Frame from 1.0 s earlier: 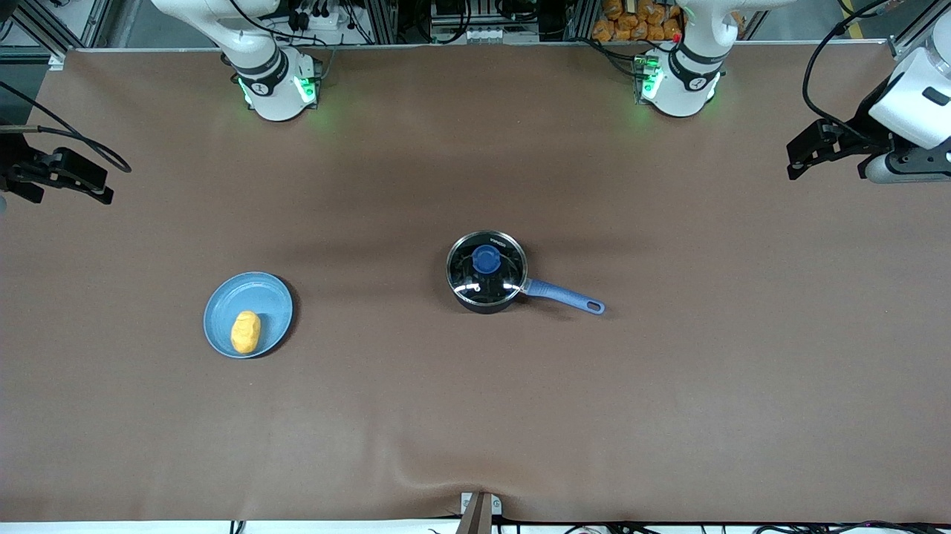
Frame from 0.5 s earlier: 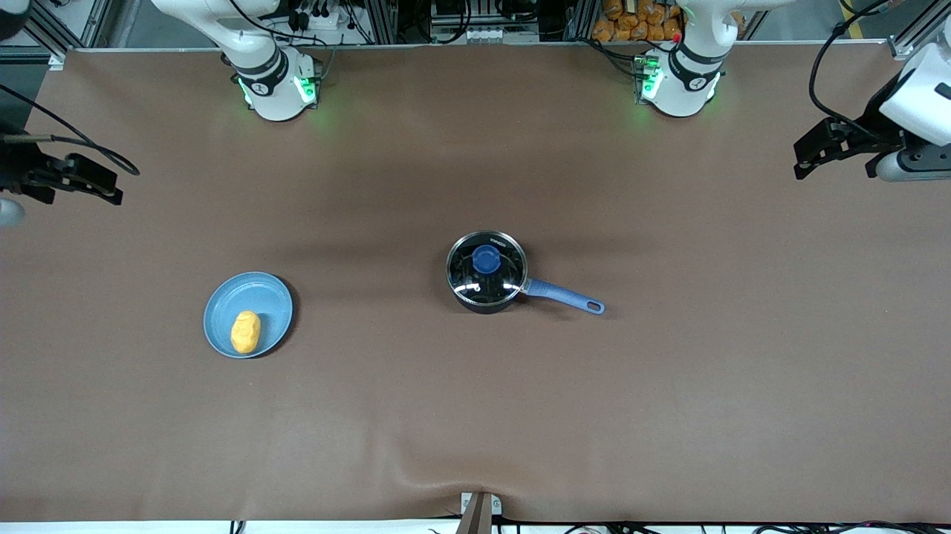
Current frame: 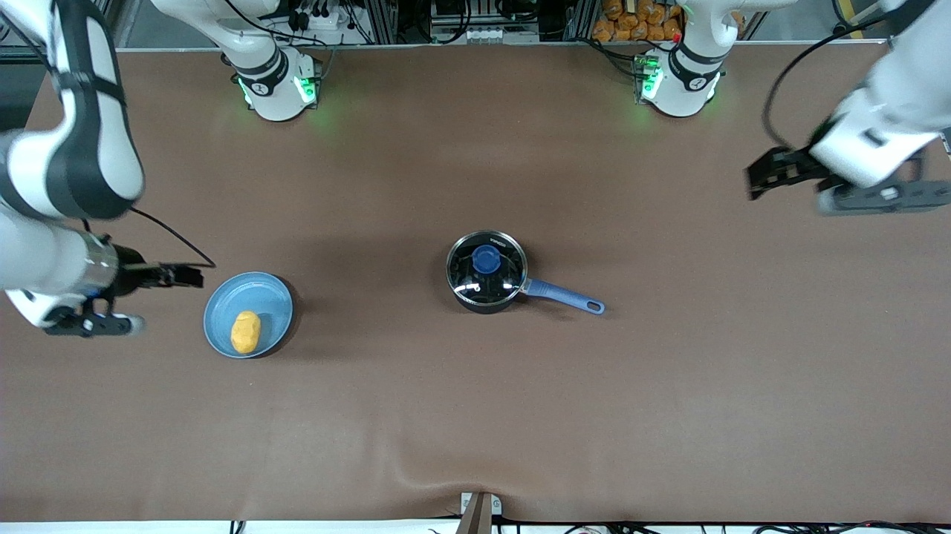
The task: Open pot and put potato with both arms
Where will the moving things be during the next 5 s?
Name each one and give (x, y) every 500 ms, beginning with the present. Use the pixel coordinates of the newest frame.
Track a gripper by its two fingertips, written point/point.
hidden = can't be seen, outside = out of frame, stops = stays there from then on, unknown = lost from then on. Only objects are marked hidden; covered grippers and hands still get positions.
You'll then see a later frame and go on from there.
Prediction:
yellow potato: (245, 332) (245, 332) (245, 332) (245, 332) (241, 337) (247, 327) (281, 315) (324, 302) (355, 291) (383, 284) (437, 272)
glass lid with blue knob: (486, 267) (486, 267) (486, 267) (486, 267) (486, 267) (486, 267) (486, 267) (486, 267) (488, 269) (519, 277) (605, 296)
robot's left gripper: (751, 196)/(813, 193) (585, 228)/(641, 228) (485, 237)/(533, 239) (462, 248)/(506, 248) (457, 256)/(501, 256) (460, 259)/(502, 259) (461, 263)/(503, 262) (469, 267)/(501, 266) (472, 268)/(499, 266) (493, 275)/(522, 272) (597, 297)/(630, 295)
robot's right gripper: (152, 283)/(200, 282) (198, 317)/(238, 319) (221, 327)/(257, 330) (229, 327)/(258, 330) (232, 332)/(253, 334) (230, 324)/(253, 324) (268, 312)/(292, 313) (313, 297)/(338, 299) (349, 284)/(373, 286) (360, 282)/(384, 284) (430, 263)/(454, 265)

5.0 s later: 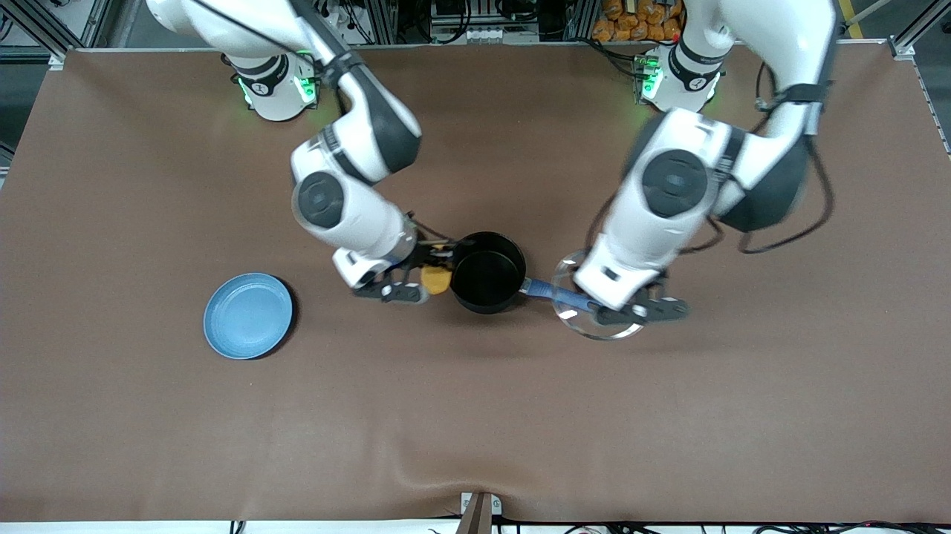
yellow potato: (435, 271) (466, 275) (480, 278) (484, 282) (492, 282) (500, 280) stops
glass lid with blue knob: (599, 295) (692, 312) (735, 325) (722, 325) (715, 324) stops
robot's left gripper: (589, 295)/(622, 292) (694, 317)/(726, 315) (731, 330)/(760, 328) (721, 330)/(747, 328) (709, 325)/(734, 324) (724, 334)/(767, 332) (794, 311)/(853, 309) (814, 252)/(878, 249) (822, 227)/(888, 224) (826, 216)/(894, 213) (820, 186)/(888, 183)
robot's right gripper: (425, 265)/(449, 266) (457, 271)/(481, 271) (469, 274)/(492, 274) (473, 272)/(496, 272) (468, 274)/(502, 274) (432, 270)/(475, 274) (307, 268)/(356, 279) (157, 237)/(213, 243) (62, 206)/(121, 206) (49, 200)/(108, 200) (48, 200)/(108, 200)

